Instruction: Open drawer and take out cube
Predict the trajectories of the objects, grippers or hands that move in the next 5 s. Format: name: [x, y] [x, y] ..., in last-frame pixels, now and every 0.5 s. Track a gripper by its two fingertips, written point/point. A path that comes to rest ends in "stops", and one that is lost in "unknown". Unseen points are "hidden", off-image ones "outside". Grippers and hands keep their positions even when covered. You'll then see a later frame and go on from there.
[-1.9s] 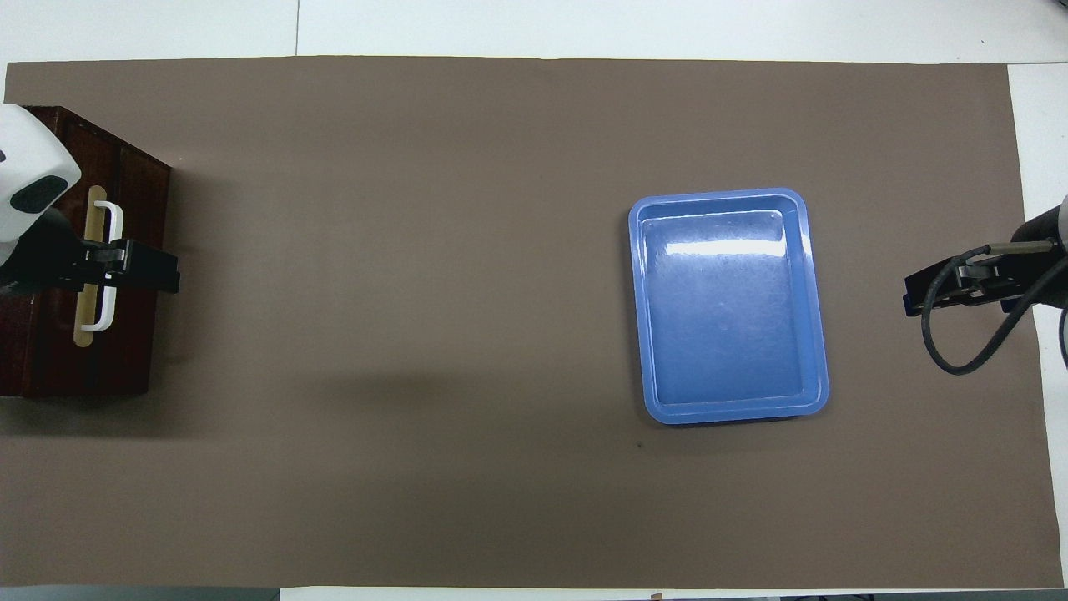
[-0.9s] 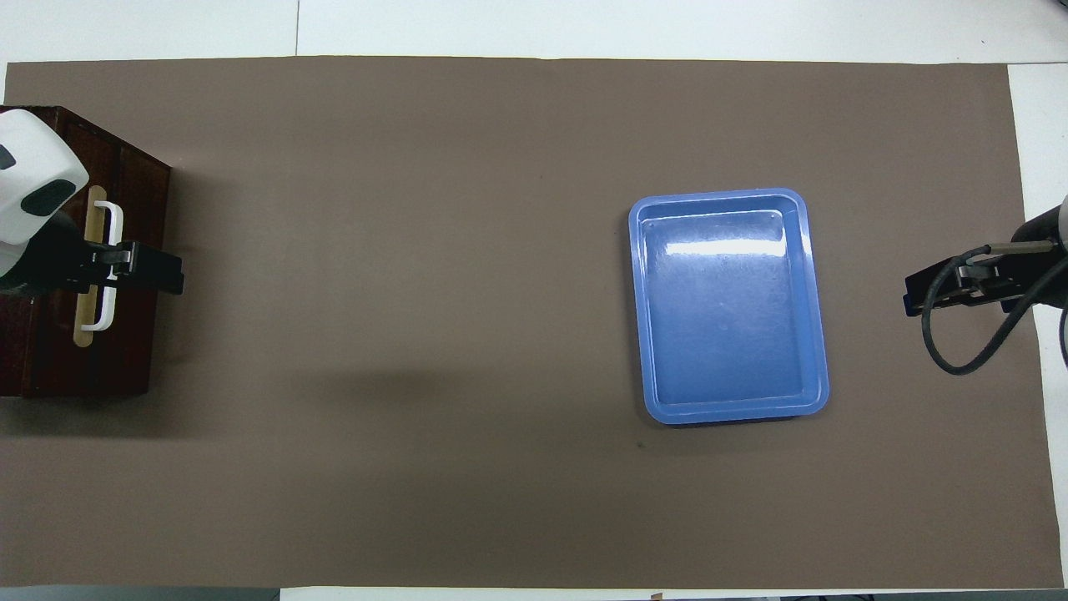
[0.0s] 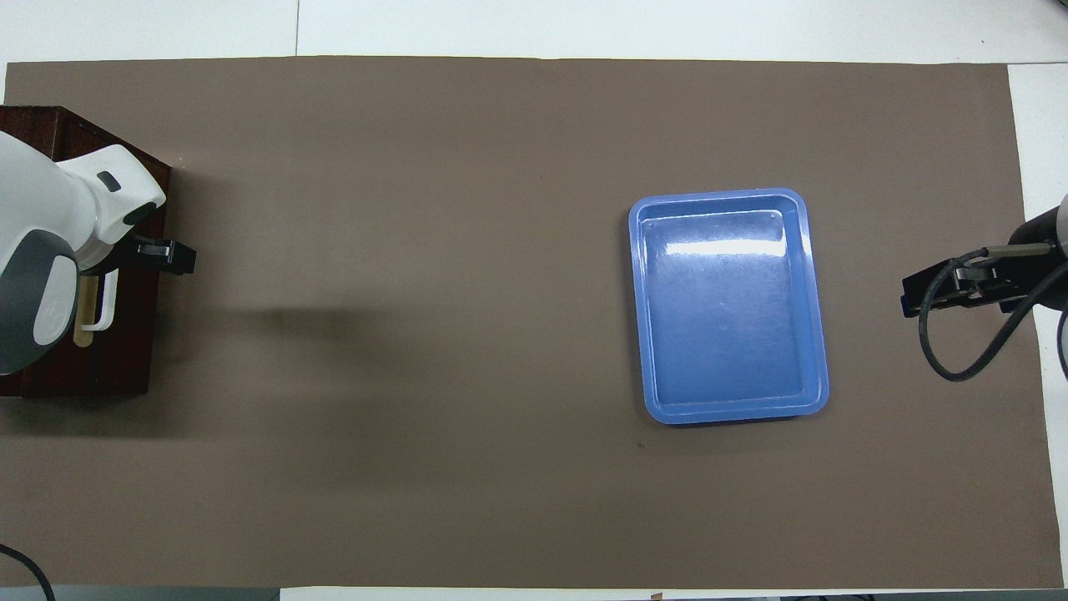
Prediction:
wooden drawer with white handle: [77, 255] [77, 255] [77, 255] [98, 256] [114, 257] stops
robot's left gripper: [174, 261]/[97, 251] [179, 270]/[105, 260] [204, 270]/[132, 257] [262, 273]/[193, 254] [275, 278]/[205, 257] [225, 241]/[142, 231] [114, 207]/[38, 245] [91, 214]/[48, 282] [104, 219]/[87, 290] [116, 223]/[105, 292] [132, 230]/[122, 298]
robot's right gripper: [1003, 302]/[911, 306] [1002, 302]/[911, 306] [1002, 302]/[910, 306] [997, 305]/[906, 307] [962, 325]/[875, 313] [936, 338]/[854, 317] [919, 344]/[841, 313] [869, 355]/[805, 303] [816, 360]/[768, 295] [798, 358]/[757, 288] [798, 358]/[757, 288]

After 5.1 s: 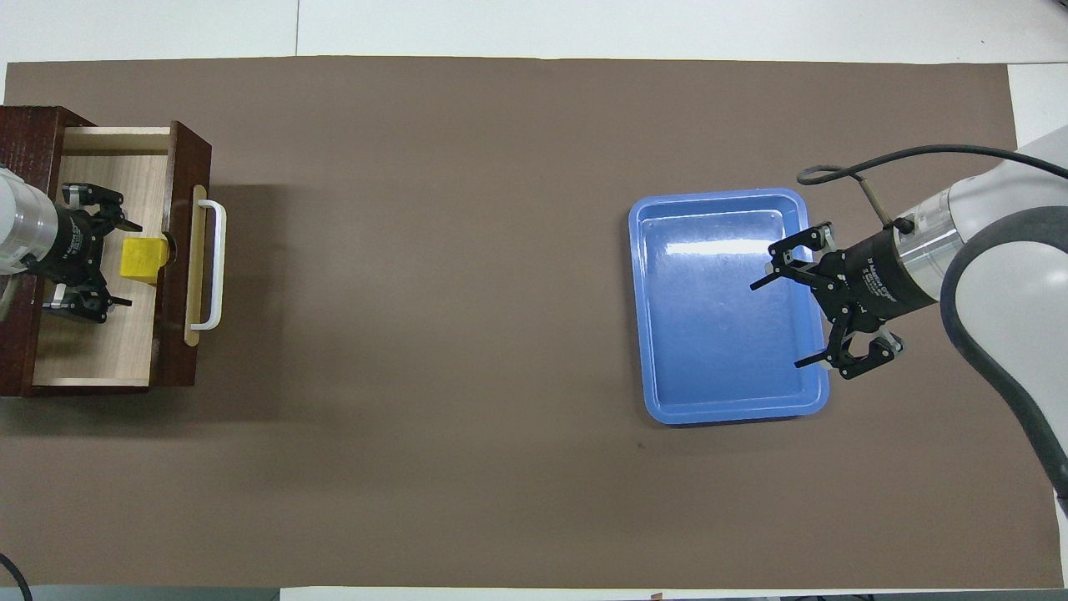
yellow cube: [144, 259] [143, 261] [130, 259] [174, 243] [334, 251] [424, 279] [451, 286] [457, 288] [462, 288] stops
robot's left gripper: [134, 232]/[124, 300] [136, 239]/[129, 294] [124, 235]/[119, 275] [133, 201]/[126, 248] [333, 230]/[332, 277] [413, 259]/[419, 303] [430, 263]/[437, 305] [434, 264]/[441, 307] [443, 268]/[450, 311] stops
robot's right gripper: [798, 358]/[757, 288] [797, 358]/[757, 288] [795, 358]/[756, 288] [776, 361]/[740, 288] [716, 346]/[693, 270] [628, 332]/[616, 258] [573, 335]/[562, 262] [518, 310]/[505, 242] [490, 322]/[474, 253] [508, 302]/[498, 231] [487, 315]/[479, 242]

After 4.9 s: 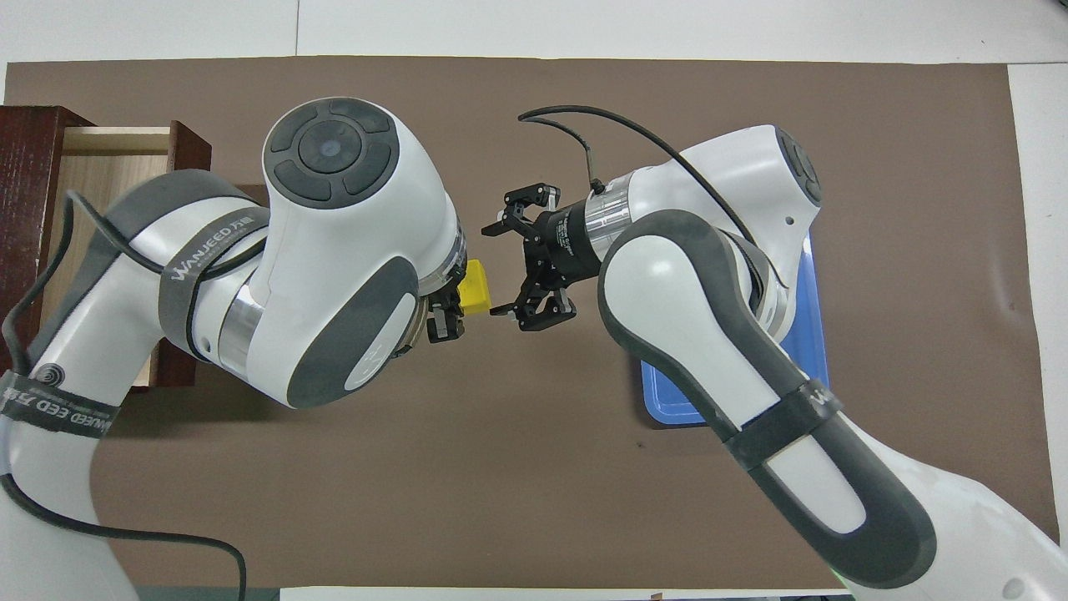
wooden drawer with white handle: [122, 257] [122, 257] [122, 257] [122, 257] [122, 257] [122, 257] [122, 257] [122, 257] [109, 257] [95, 257] [77, 255]
yellow cube: [466, 287] [473, 290] [477, 290] [478, 287] [487, 277] [513, 257] [621, 235] [716, 248] [762, 258] [787, 264] [777, 264]
robot's left gripper: [445, 267]/[452, 310] [448, 269]/[455, 311] [456, 272]/[462, 315] [456, 267]/[462, 310] [453, 260]/[460, 303] [329, 198]/[339, 271] [273, 215]/[265, 285] [198, 214]/[184, 282] [181, 217]/[168, 283] [92, 210]/[78, 278] [92, 212]/[76, 279]
robot's right gripper: [496, 308]/[488, 235] [480, 323]/[471, 251] [476, 320]/[468, 262] [475, 313]/[469, 270] [474, 307]/[468, 264] [511, 284]/[508, 242] [614, 263]/[609, 222] [709, 273]/[701, 235] [777, 289]/[767, 254] [779, 287]/[771, 254] [769, 285]/[760, 252]

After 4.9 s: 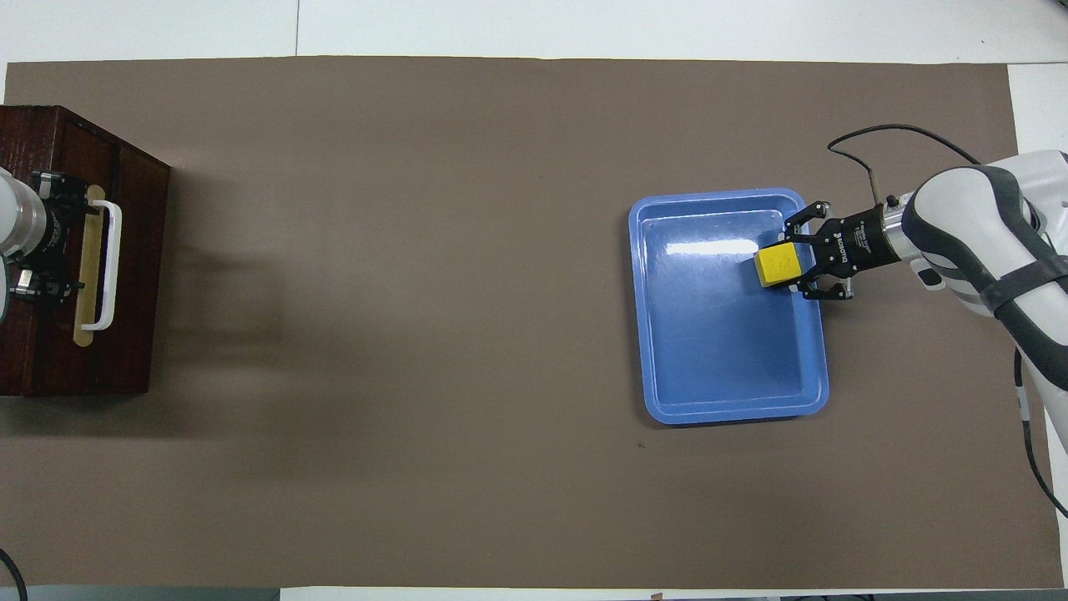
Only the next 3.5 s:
robot's left gripper: [87, 211]/[73, 279] [129, 185]/[99, 254] [118, 199]/[53, 259] [97, 236]/[9, 256] [166, 242]/[79, 250] [171, 255]/[85, 250] [168, 254]/[81, 249] [162, 254]/[76, 250]
robot's right gripper: [771, 284]/[763, 251] [769, 285]/[760, 252] [780, 294]/[763, 239] [840, 277]/[800, 225] [923, 275]/[854, 246] [943, 307]/[859, 290] [979, 313]/[888, 312] [991, 281]/[897, 280]

